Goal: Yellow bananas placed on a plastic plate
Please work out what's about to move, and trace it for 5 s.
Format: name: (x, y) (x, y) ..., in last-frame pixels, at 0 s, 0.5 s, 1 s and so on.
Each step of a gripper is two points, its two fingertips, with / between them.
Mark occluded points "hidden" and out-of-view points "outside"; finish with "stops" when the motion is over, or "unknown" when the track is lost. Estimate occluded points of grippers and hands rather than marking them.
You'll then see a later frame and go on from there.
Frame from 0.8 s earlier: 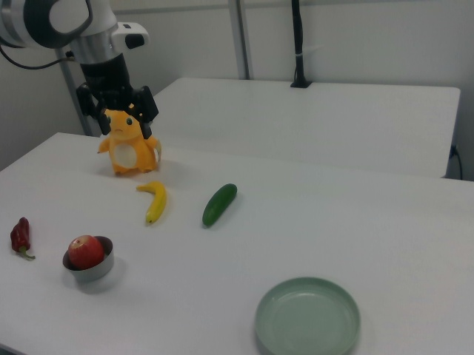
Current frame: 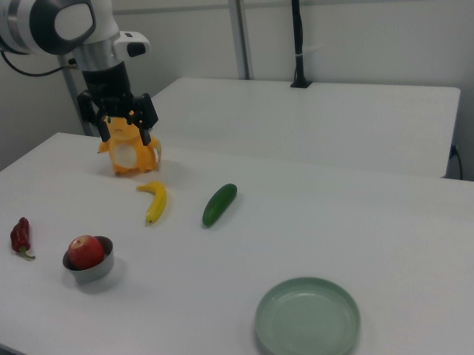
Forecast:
yellow banana: (157, 200) (157, 200) (157, 200) (157, 200) (157, 200) (157, 200) (157, 200) (154, 184) (151, 167) (154, 154) (199, 162)
gripper: (151, 142)/(115, 138) (159, 154)/(124, 151) (177, 162)/(145, 161) (178, 180)/(148, 180) (176, 197)/(149, 196) (177, 205)/(153, 205) (169, 206)/(160, 206) (169, 197)/(160, 197) (165, 163)/(156, 163) (164, 156)/(154, 155) (201, 161)/(191, 159)

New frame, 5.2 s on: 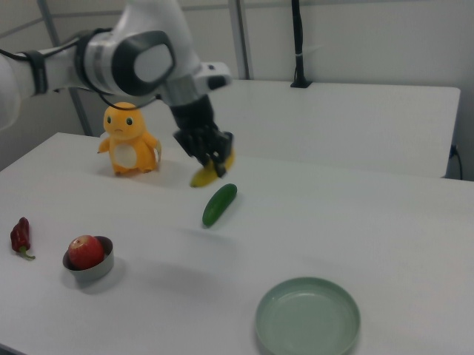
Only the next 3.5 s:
yellow banana: (214, 164) (258, 239) (287, 283) (301, 302) (310, 314) stops
gripper: (225, 173)/(214, 171) (270, 246)/(257, 243) (305, 321)/(292, 315) (311, 330)/(298, 323) (323, 333)/(286, 312) (299, 262)/(264, 241) (227, 174)/(198, 157) (166, 143)/(136, 132)

